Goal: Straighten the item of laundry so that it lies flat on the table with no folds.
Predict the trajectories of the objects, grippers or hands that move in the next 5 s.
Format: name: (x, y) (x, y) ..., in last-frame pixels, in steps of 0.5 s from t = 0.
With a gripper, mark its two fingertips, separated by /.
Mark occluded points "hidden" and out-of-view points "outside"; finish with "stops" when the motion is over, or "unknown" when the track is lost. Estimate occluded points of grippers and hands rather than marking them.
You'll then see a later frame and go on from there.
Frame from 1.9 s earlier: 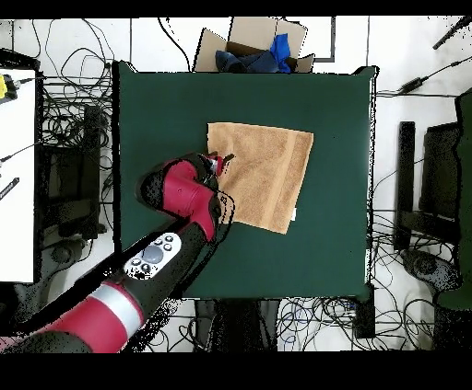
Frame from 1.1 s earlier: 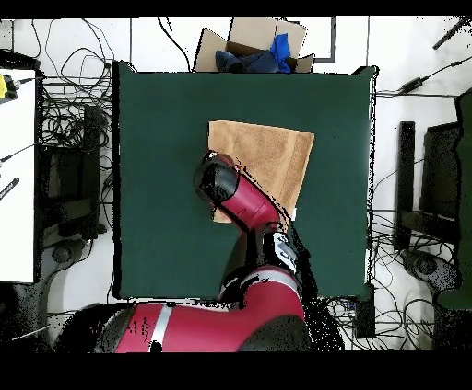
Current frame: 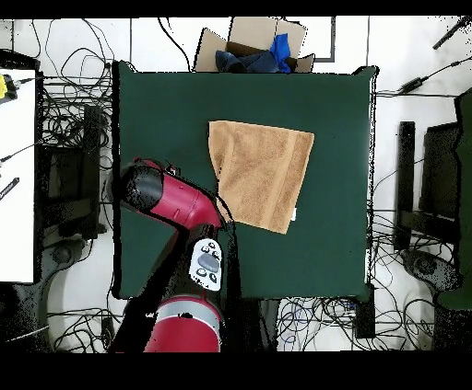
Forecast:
gripper: (153, 165)/(168, 168) (161, 166)/(176, 169) (186, 171)/(200, 174) (207, 174)/(220, 177) (218, 178)/(232, 180) (222, 178)/(235, 180) (222, 177)/(235, 179) (227, 177)/(240, 178) (230, 178)/(243, 178) (228, 169)/(240, 169) (235, 162)/(235, 162)

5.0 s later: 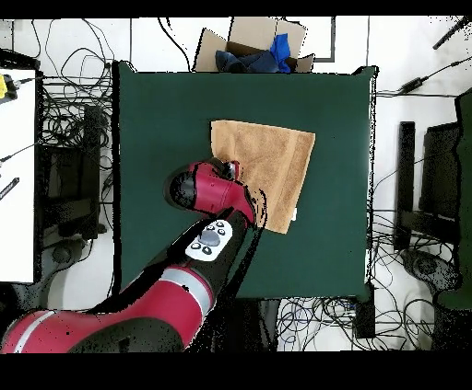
gripper: (235, 162)/(235, 162) (235, 160)/(235, 160) (235, 161)/(235, 161) (221, 160)/(221, 160) (217, 156)/(217, 156) (220, 151)/(234, 152) (226, 147)/(240, 149) (226, 151)/(239, 153) (219, 159)/(232, 160) (217, 166)/(230, 166) (216, 166)/(229, 168)

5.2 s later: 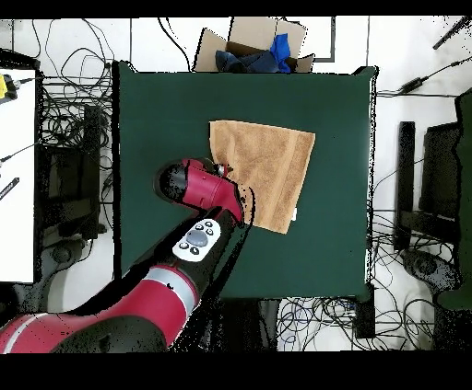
gripper: (216, 166)/(229, 167) (220, 167)/(220, 167) (219, 169)/(219, 169) (220, 172)/(220, 172) (220, 172)/(220, 172) (213, 172)/(226, 173) (214, 172)/(226, 173) (214, 172)/(227, 173) (217, 172)/(227, 173) (224, 171)/(224, 171) (225, 171)/(225, 171)

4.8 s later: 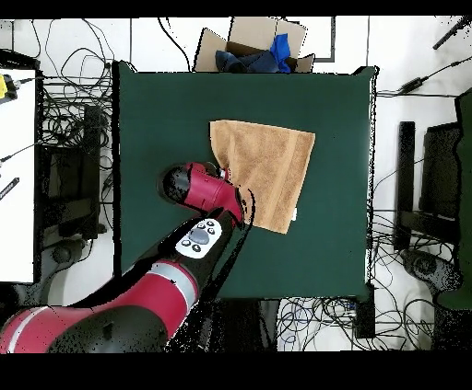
gripper: (224, 171)/(224, 171) (225, 171)/(225, 171) (207, 167)/(207, 167) (176, 159)/(176, 159) (175, 152)/(175, 152) (211, 149)/(211, 149) (232, 164)/(232, 164) (236, 168)/(236, 168) (241, 172)/(241, 172) (236, 173)/(236, 173) (233, 175)/(233, 175)

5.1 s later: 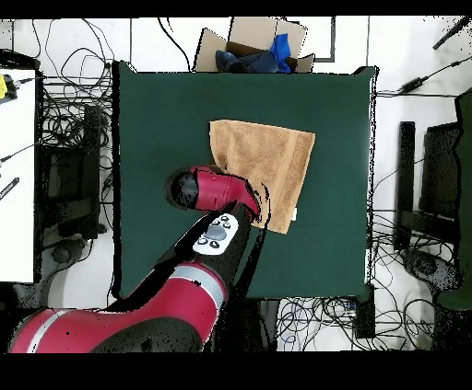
gripper: (232, 175)/(232, 175) (226, 176)/(226, 176) (219, 176)/(219, 176) (218, 170)/(218, 170) (218, 164)/(218, 164) (220, 165)/(220, 165) (222, 169)/(222, 169) (224, 169)/(224, 169) (222, 167)/(234, 169) (222, 167)/(234, 169) (227, 165)/(239, 168)

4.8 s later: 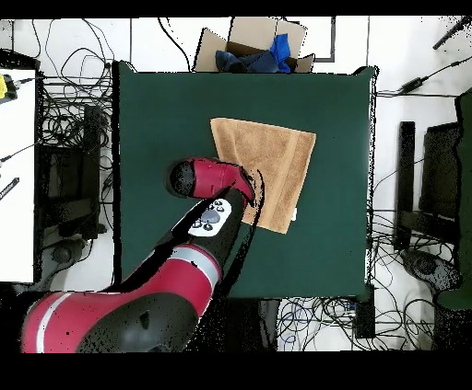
gripper: (225, 166)/(237, 169) (228, 165)/(239, 168) (228, 165)/(239, 168) (226, 165)/(238, 168) (218, 162)/(230, 165) (209, 160)/(221, 163) (212, 162)/(225, 166) (221, 161)/(233, 165) (221, 160)/(233, 164) (220, 160)/(232, 164) (216, 157)/(228, 162)

